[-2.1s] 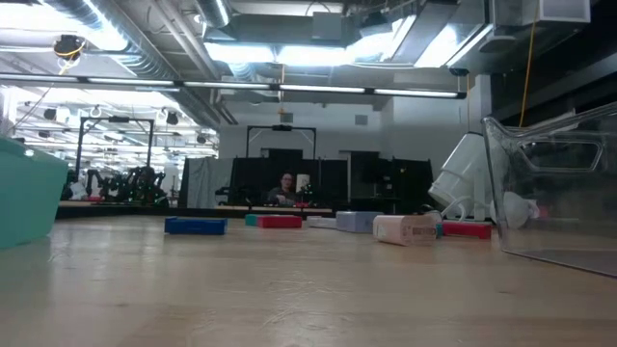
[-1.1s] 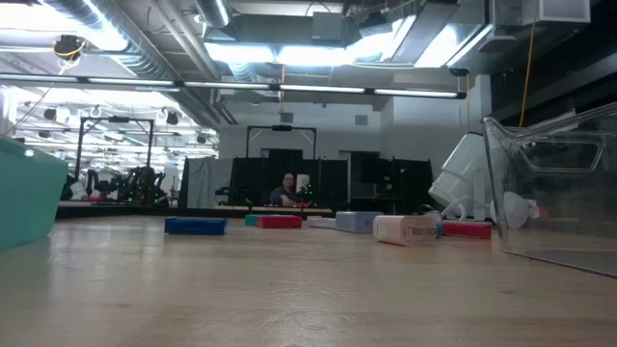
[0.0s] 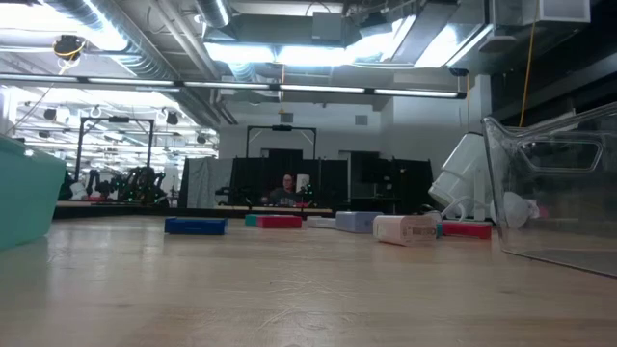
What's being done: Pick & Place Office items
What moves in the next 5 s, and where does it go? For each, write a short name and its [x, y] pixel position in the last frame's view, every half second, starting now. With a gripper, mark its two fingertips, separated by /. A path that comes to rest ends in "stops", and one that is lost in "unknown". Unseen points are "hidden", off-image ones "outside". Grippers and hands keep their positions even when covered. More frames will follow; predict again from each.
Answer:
pale pink box: [405, 229] [405, 229] [405, 229] [405, 229] [405, 229] [405, 229] [405, 229] [405, 229] [390, 228] [384, 228] [377, 227]
robot's left gripper: outside outside [356, 68]/[379, 33] [349, 149]/[366, 131] [360, 150]/[348, 151] [390, 181]/[409, 166] [393, 212]/[420, 207] [392, 213]/[420, 206] [373, 219]/[402, 217] [363, 205]/[391, 203] [349, 206]/[375, 206]

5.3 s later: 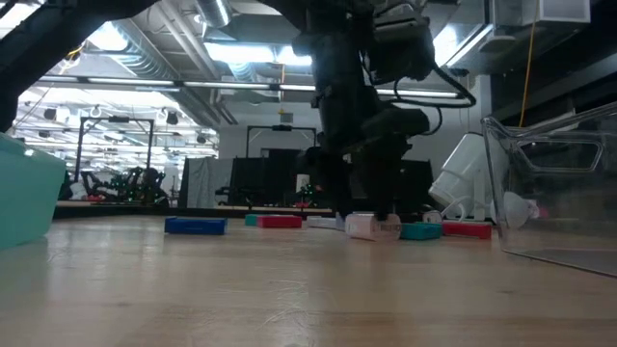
pale pink box: [373, 227] [375, 222] [381, 226] [397, 226] [398, 227] [398, 227] [398, 227] [398, 227] [398, 227] [415, 182] [443, 107]
teal box: [419, 230] [420, 230] [440, 232] [493, 236] [527, 237] stops
robot's left gripper: [348, 219]/[379, 218] [349, 237]/[381, 240] [355, 236]/[379, 237] [365, 237]/[374, 237] [361, 224]/[388, 220] [358, 213]/[399, 204] [367, 207]/[406, 198] [377, 214]/[414, 207] [378, 241]/[416, 236] [382, 243]/[406, 240] [439, 172]/[463, 156]

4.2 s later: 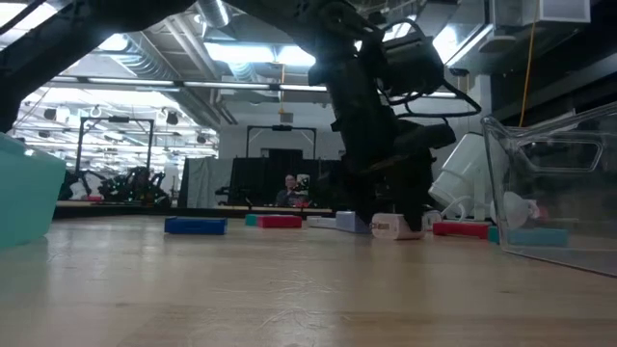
pale pink box: [398, 227] [426, 152] [454, 77] hidden hidden hidden hidden hidden hidden hidden hidden
robot's left gripper: [377, 242]/[409, 239] [390, 235]/[414, 229] [451, 109]/[473, 87] outside outside outside outside outside [104, 8]/outside outside outside

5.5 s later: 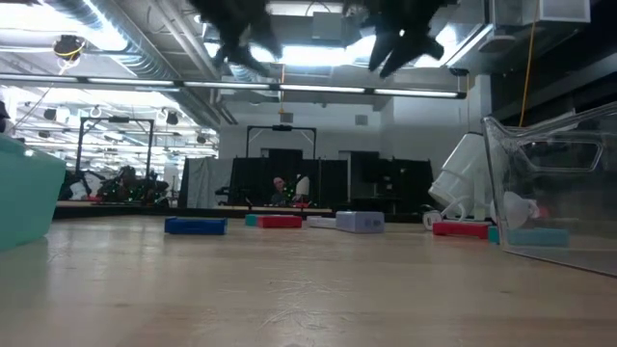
lavender box: [360, 222] [360, 222] [360, 222] [360, 222] [361, 222] [362, 222] [349, 199] [319, 144] [288, 88] [270, 55] hidden
robot's left gripper: [268, 76]/[282, 63] [248, 121]/[260, 109] [257, 112]/[263, 96] [260, 106]/[263, 88] [256, 110]/[260, 93] [255, 111]/[259, 94] [255, 111]/[259, 94] [255, 111]/[259, 94] [258, 96]/[257, 81] [257, 30]/[251, 14] outside
robot's right gripper: [368, 70]/[379, 77] [351, 116]/[364, 122] [335, 165]/[355, 171] [332, 192]/[371, 197] [341, 216]/[376, 217] [347, 227]/[383, 229] [348, 227]/[381, 228] [352, 227]/[377, 228] [290, 142]/[310, 162] outside/[262, 22] outside

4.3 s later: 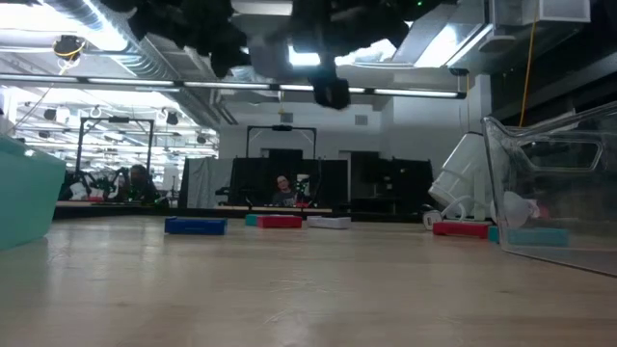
lavender box: [270, 55] hidden hidden hidden hidden hidden hidden [110, 93] [25, 114] hidden hidden
robot's left gripper: [260, 59]/[256, 44] outside outside outside outside outside outside [106, 104]/[91, 90] [27, 116]/[13, 100] outside outside
robot's right gripper: [264, 32]/[272, 67] outside outside outside outside outside [302, 10]/[310, 74] [325, 110]/[338, 134] [329, 116]/[337, 136] stops

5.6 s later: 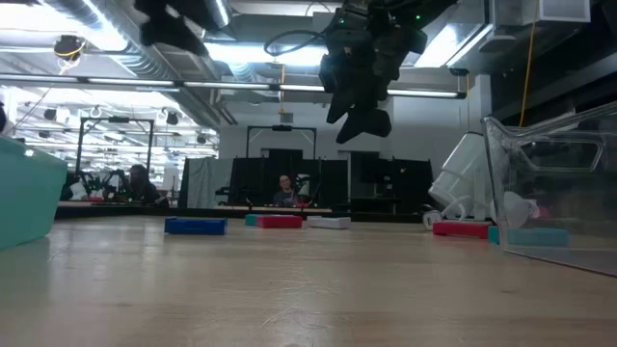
small white tape roll: [433, 220] [433, 220] [433, 220] [433, 220] [432, 220] [431, 220] [427, 220] [423, 220] [403, 209] [334, 138] [292, 82]
robot's left gripper: [210, 58]/[220, 39] [268, 96]/[281, 83] [255, 95]/[266, 85] [253, 103]/[262, 91] [251, 104]/[260, 92] [246, 109]/[252, 97] [246, 109]/[252, 97] [244, 111]/[250, 99] [243, 111]/[248, 100] [241, 77]/[247, 59] [239, 49]/[242, 44]
robot's right gripper: [327, 117]/[335, 137] [305, 50]/[309, 82] [425, 186]/[434, 188] [418, 164]/[437, 169] [414, 189]/[440, 190] [409, 210]/[436, 211] [413, 210]/[439, 210] [404, 223]/[431, 224] [393, 221]/[408, 223] [307, 134]/[319, 142] [260, 27]/[265, 43]

